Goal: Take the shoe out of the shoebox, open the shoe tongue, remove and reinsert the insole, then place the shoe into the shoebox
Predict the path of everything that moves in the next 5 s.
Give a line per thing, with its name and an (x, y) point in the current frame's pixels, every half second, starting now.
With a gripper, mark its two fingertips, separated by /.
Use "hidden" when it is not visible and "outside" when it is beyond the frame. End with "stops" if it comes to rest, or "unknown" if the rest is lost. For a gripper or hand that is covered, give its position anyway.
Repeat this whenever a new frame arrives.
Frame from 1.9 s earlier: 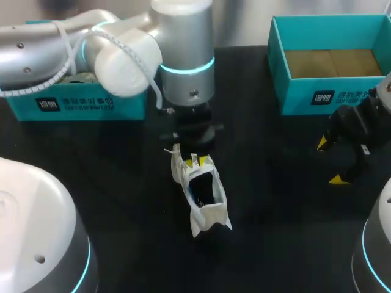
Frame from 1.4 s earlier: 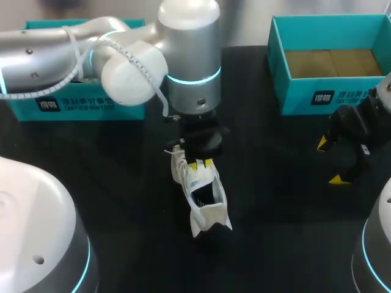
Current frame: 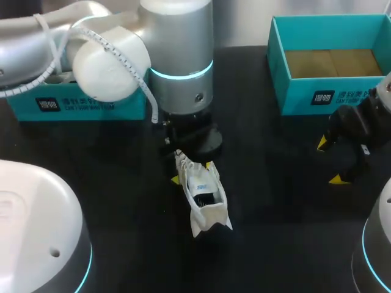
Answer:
beige sneaker: (199, 188) (199, 188) (199, 188) (199, 188) (199, 188) (199, 188) (199, 188) (199, 188) (201, 183) (192, 155) (182, 120)
robot's left gripper: (201, 171)/(178, 184) (201, 174)/(172, 194) (196, 179)/(182, 209) (200, 191)/(206, 223) (202, 200)/(212, 233) (207, 207)/(217, 240) (212, 215)/(222, 247) (213, 223)/(219, 247) (215, 231)/(217, 237) (210, 215)/(211, 222) (187, 166)/(188, 172)

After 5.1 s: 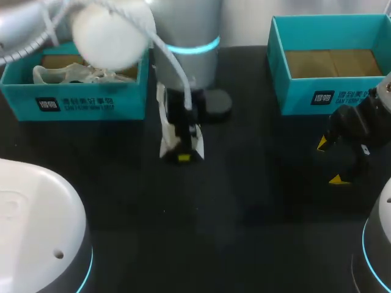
beige sneaker: (180, 114) (166, 67) (156, 42) (151, 33) (130, 24) (97, 15) (63, 6) (33, 1) (20, 1) (22, 0) (25, 0)
robot's left gripper: (182, 156)/(183, 162) (163, 110)/(162, 115) (138, 74)/(136, 79) (138, 73)/(136, 78) (90, 28)/(89, 33) (43, 13)/(41, 16) (39, 13)/(37, 17) (20, 8)/(19, 12) (9, 3)/(7, 7) (4, 1)/outside (1, 3)/outside

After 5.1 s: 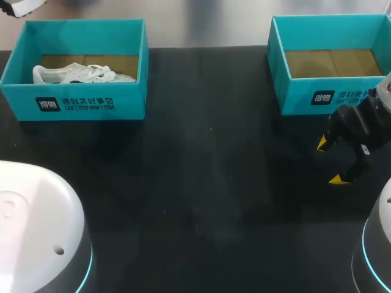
beige sneaker: (26, 0) (39, 0) (38, 0) (51, 6) (60, 12) (70, 19) (78, 25) (81, 32) (84, 39) (86, 45) (89, 50)
robot's left gripper: (2, 2)/outside outside outside (4, 6)/outside (16, 20)/(10, 19) (17, 23)/(11, 23) (32, 31)/(26, 30) (37, 42)/(31, 41) (40, 43)/(35, 43) (45, 48)/(40, 48) (49, 57)/(43, 56)

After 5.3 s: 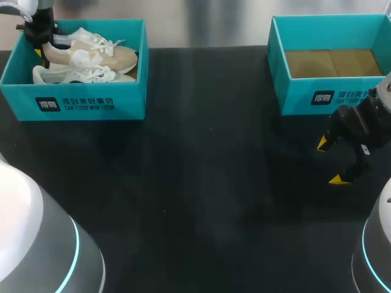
robot's left gripper: (49, 59)/(44, 59) (54, 61)/(44, 60) (63, 53)/(36, 52) (57, 40)/(29, 38) (42, 41)/(11, 39) (40, 48)/(8, 46) (41, 64)/(10, 63) (47, 72)/(16, 73) (52, 80)/(23, 80) (54, 89)/(27, 89) (53, 92)/(30, 92)

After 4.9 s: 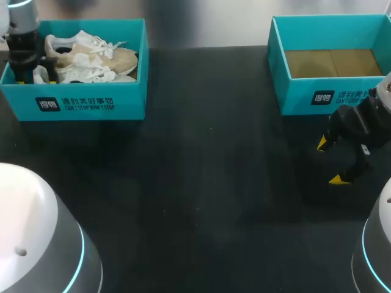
white sneaker with black logo: (84, 84) (84, 84) (83, 80) (75, 62) (67, 44) (59, 25) (70, 39) (94, 75) (124, 116) (159, 150) (186, 171)
robot's left gripper: (53, 92)/(30, 92) (49, 95)/(37, 95) (42, 92)/(36, 92) (30, 75)/(25, 75) (19, 51)/(12, 50) (5, 28)/outside outside (20, 72)/(11, 71) (57, 119)/(48, 117) (94, 148)/(85, 147) (123, 168)/(116, 167)

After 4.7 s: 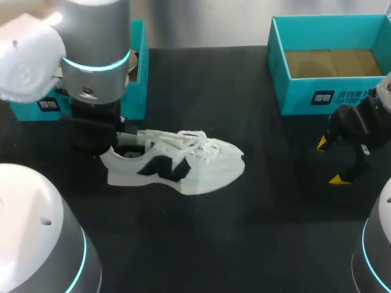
white sneaker with black logo: (172, 161) (196, 178) (205, 196) (207, 200) stops
robot's left gripper: (106, 159)/(98, 158) (134, 176)/(127, 175) (147, 194)/(140, 193) (149, 199)/(143, 198) (156, 201)/(143, 199) (166, 190)/(132, 189) (133, 159)/(96, 171) (114, 152)/(80, 171) (107, 147)/(80, 174) (117, 161)/(101, 189) (109, 165)/(106, 188)

